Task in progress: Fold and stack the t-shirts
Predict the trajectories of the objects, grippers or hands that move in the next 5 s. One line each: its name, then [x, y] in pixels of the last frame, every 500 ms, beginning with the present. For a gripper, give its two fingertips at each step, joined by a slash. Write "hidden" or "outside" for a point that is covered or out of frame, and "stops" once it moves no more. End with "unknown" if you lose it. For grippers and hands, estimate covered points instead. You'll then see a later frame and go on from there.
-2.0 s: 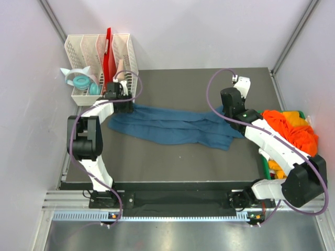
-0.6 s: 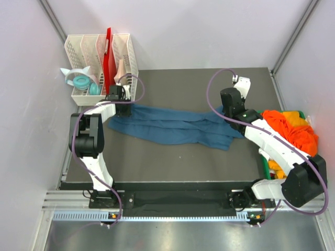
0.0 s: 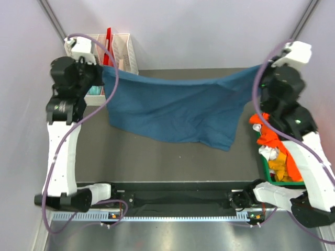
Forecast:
blue t-shirt: [181, 107] [187, 106] [188, 114] [196, 99] [192, 106] [184, 74] [197, 75] [199, 108] [187, 139] [181, 154] [181, 142]
robot's left gripper: [102, 67]/[102, 67] [82, 80]/[82, 80] [81, 76]/[81, 76] [61, 79]/[61, 79] [99, 64]/[99, 64] [108, 32]/[108, 32] [103, 64]/[103, 64] [72, 80]/[72, 80] [97, 85]/[97, 85] [121, 104]/[121, 104] [125, 97]/[125, 97]
robot's right gripper: [267, 65]/[267, 65] [301, 54]/[302, 54] [303, 47]/[303, 47] outside [275, 36]/[276, 36] [256, 21]/[256, 21] [282, 50]/[282, 50] outside [279, 63]/[279, 63] [236, 77]/[236, 77] [229, 73]/[229, 73]

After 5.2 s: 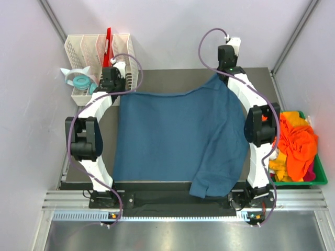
blue t-shirt: [182, 138] [182, 133] [182, 133] [180, 140] [180, 144] stops
robot's left gripper: [122, 89]/[122, 89] [121, 85]/[121, 85] [120, 84]/[120, 84] [116, 99]/[116, 99] [116, 118]/[116, 118] [116, 123]/[116, 123] [117, 121]/[117, 121] [117, 121]/[117, 121] [114, 104]/[123, 105] [121, 109]/[127, 109] [125, 116]/[130, 116]
robot's right gripper: [230, 65]/[230, 65] [225, 67]/[225, 67] [224, 70]/[224, 70] [231, 100]/[232, 100] [234, 117]/[234, 117] [234, 123]/[234, 123] [239, 133]/[239, 133] [238, 139]/[238, 139] [229, 108]/[244, 113] [228, 110]/[238, 113] [225, 101]/[235, 104]

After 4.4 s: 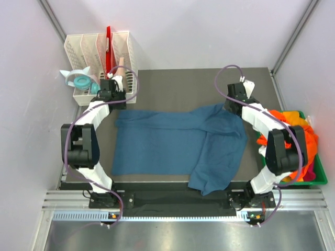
robot's left gripper: [119, 105]/[126, 105] [125, 113]/[130, 114] [125, 116]/[130, 116] [124, 114]/[129, 114] [127, 108]/[132, 109] [130, 119]/[135, 120] [129, 122]/[134, 122] [129, 122]/[133, 123] [128, 122]/[133, 123] [129, 116]/[133, 117] [129, 115]/[133, 116]
robot's right gripper: [229, 108]/[241, 112] [226, 102]/[236, 106] [228, 106]/[232, 107] [227, 99]/[238, 103] [205, 105]/[213, 106] [208, 129]/[217, 128] [212, 127]/[219, 127] [215, 121]/[218, 121] [212, 123]/[220, 123] [212, 141]/[219, 142] [213, 148]/[221, 150]

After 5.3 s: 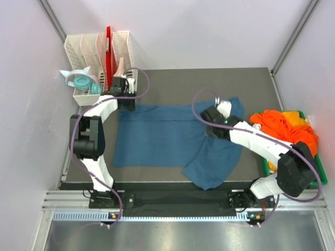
robot's left gripper: [129, 108]/[135, 109] [133, 116]/[138, 117] [133, 120]/[138, 120] [133, 120]/[138, 121] [133, 121]/[138, 122] [133, 122]/[138, 123] [132, 122]/[137, 122] [132, 120]/[137, 120] [132, 113]/[137, 113] stops
robot's right gripper: [211, 132]/[222, 134] [216, 111]/[224, 111] [214, 109]/[223, 109] [213, 119]/[222, 118] [210, 122]/[219, 121] [216, 123]/[216, 123] [215, 114]/[216, 114] [214, 115]/[217, 114] [216, 116]/[216, 116] [218, 100]/[218, 100] [221, 100]/[228, 100]

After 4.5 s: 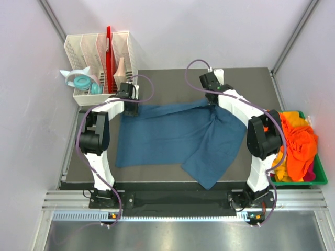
robot's right gripper: [218, 101]/[218, 101] [221, 100]/[227, 100] [208, 109]/[213, 109] [209, 112]/[213, 112] [214, 93]/[218, 94] [214, 103]/[219, 104] [211, 94]/[217, 95] [212, 100]/[217, 101] [211, 102]/[213, 102] [210, 106]/[210, 106] [199, 111]/[199, 111]

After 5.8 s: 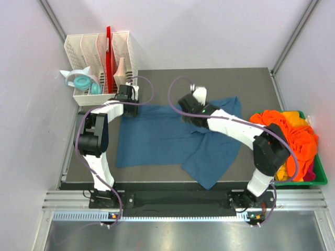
robot's left gripper: [131, 115]/[136, 116] [132, 116]/[137, 117] [132, 116]/[136, 117] [131, 116]/[136, 117] [130, 116]/[136, 116] [128, 106]/[135, 107] [128, 121]/[134, 123] [128, 121]/[135, 121] [131, 98]/[138, 99] [133, 99]/[139, 100] [136, 114]/[142, 115]
robot's right gripper: [187, 117]/[201, 118] [218, 108]/[218, 108] [221, 117]/[222, 117] [227, 120]/[228, 120] [232, 122]/[236, 124] [219, 106]/[229, 108] [216, 127]/[224, 129] [218, 140]/[226, 140] [217, 143]/[226, 144] [217, 133]/[227, 134] [199, 109]/[200, 109]

